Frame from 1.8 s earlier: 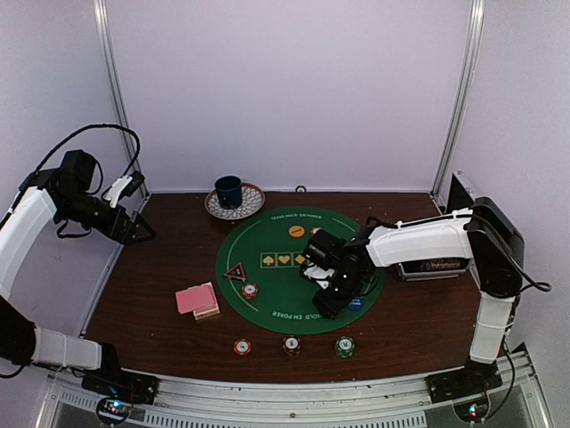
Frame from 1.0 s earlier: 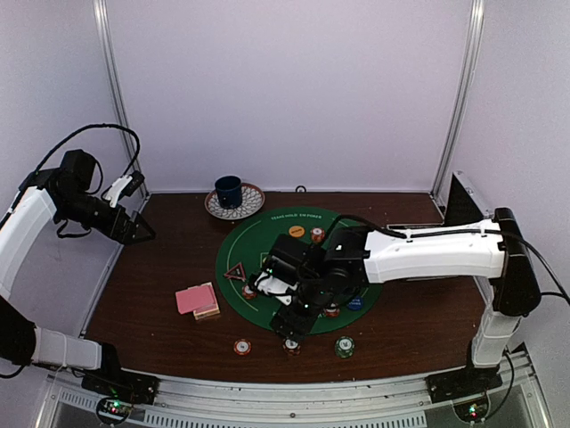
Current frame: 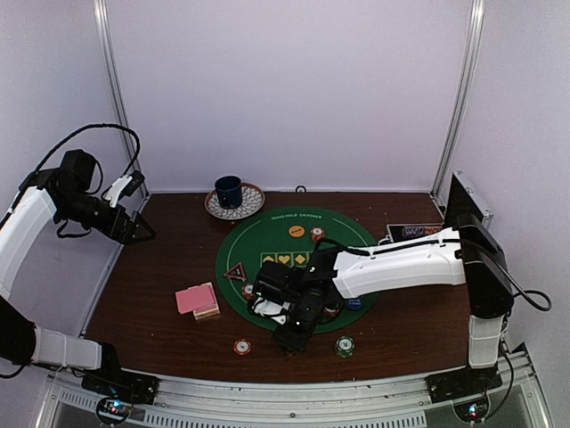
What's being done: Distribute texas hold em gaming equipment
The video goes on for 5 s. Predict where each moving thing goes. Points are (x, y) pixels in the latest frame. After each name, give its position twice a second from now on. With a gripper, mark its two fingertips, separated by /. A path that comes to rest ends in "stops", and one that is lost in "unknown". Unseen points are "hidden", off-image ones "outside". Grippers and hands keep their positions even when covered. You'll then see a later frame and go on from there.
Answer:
robot's right gripper: (284, 350)/(294, 333) (285, 351)/(293, 336) (284, 355)/(294, 337) (286, 352)/(293, 339) (287, 341)/(294, 328) (304, 262)/(315, 253) (323, 241)/(334, 235) (328, 239)/(339, 234) (328, 239)/(343, 234) (328, 233)/(347, 226) (287, 315)/(308, 292)

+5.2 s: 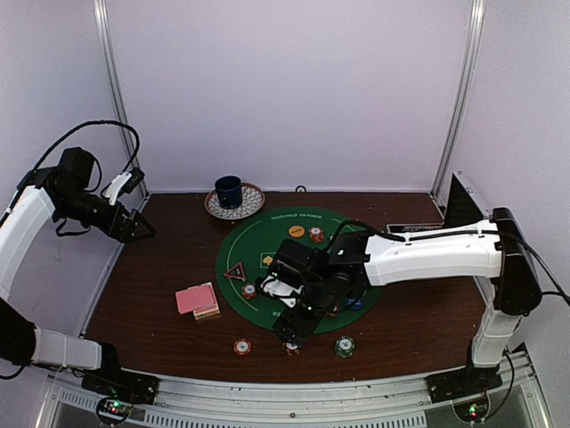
black poker chip: (292, 345) hidden hidden hidden hidden hidden (309, 350) (326, 353) stops
black poker chip: (292, 346) hidden hidden hidden hidden hidden hidden hidden (273, 337) (273, 337) hidden
robot's right gripper: (282, 339)/(302, 312) (289, 358)/(302, 336) (288, 357)/(296, 341) (286, 357)/(296, 339) (288, 355)/(296, 339) (287, 352)/(294, 338) (286, 352)/(293, 337) (285, 348)/(290, 338) (267, 324)/(279, 305) (269, 344)/(282, 323) (270, 348)/(279, 333)

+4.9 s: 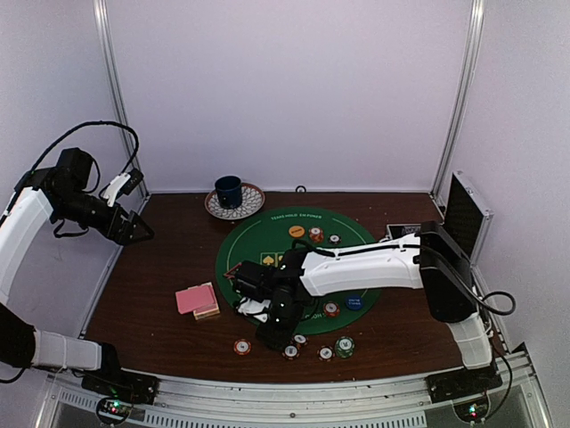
black poker chip: (300, 340) (300, 340) (300, 340) (300, 340) (300, 340) (300, 340) (300, 339) (299, 337) (303, 338) (307, 340) (312, 341)
black poker chip: (290, 351) (290, 351) (290, 351) (290, 351) (290, 351) (290, 351) (291, 351) (291, 349) (296, 365) stops
robot's right gripper: (270, 348)/(280, 331) (271, 343)/(276, 334) (262, 316)/(269, 306) (284, 336)/(302, 315) (288, 341)/(310, 323) (287, 346)/(312, 331) (284, 347)/(310, 335) (285, 340)/(306, 332) (292, 336)/(313, 326) (296, 342)/(316, 331) (302, 343)/(323, 329)

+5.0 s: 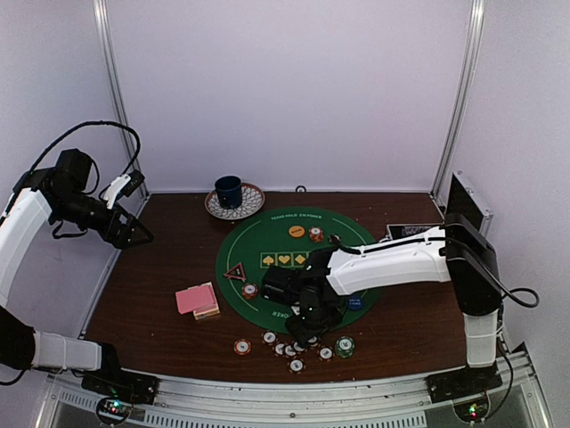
black poker chip: (313, 341) (314, 341) (316, 341) hidden (324, 287) (348, 287) (364, 288) (367, 288) (366, 287) hidden hidden
robot's right gripper: (303, 343)/(324, 329) (304, 345)/(321, 335) (305, 343)/(319, 336) (315, 316)/(328, 309) (309, 294)/(322, 288) (342, 288)/(354, 283) (358, 281)/(371, 276) (355, 287)/(379, 278) (315, 299)/(343, 281) (280, 354)/(303, 328) (279, 365)/(296, 342)

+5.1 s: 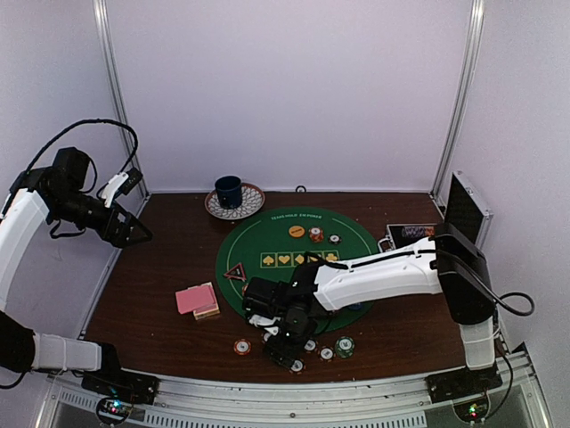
robot's right gripper: (278, 365)/(294, 342) (283, 359)/(292, 345) (286, 353)/(294, 340) (261, 295)/(271, 285) (257, 304)/(266, 294) (249, 311)/(267, 293) (264, 291)/(286, 271) (330, 331)/(356, 309) (330, 341)/(353, 323) (331, 346)/(350, 329) (334, 348)/(351, 333)

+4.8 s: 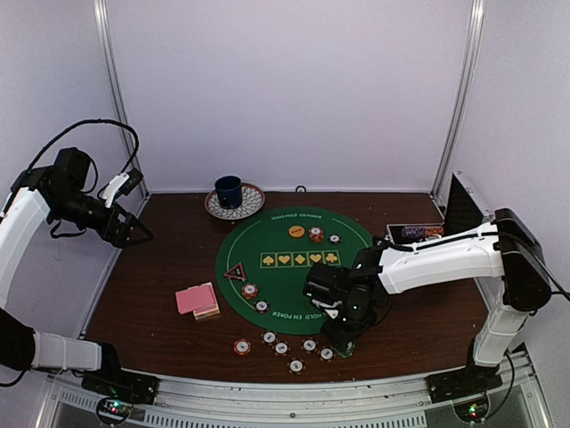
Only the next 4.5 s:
green poker chips: (345, 345) (345, 345) (345, 345) (346, 340) (338, 311) (338, 261) (344, 251) (351, 248) stops
robot's right gripper: (334, 347)/(352, 332) (333, 348)/(350, 334) (334, 347)/(346, 337) (336, 344)/(347, 334) (327, 311)/(338, 302) (330, 260)/(340, 255) (348, 237)/(358, 234) (343, 237)/(358, 235) (344, 230)/(364, 224) (330, 332)/(357, 313)

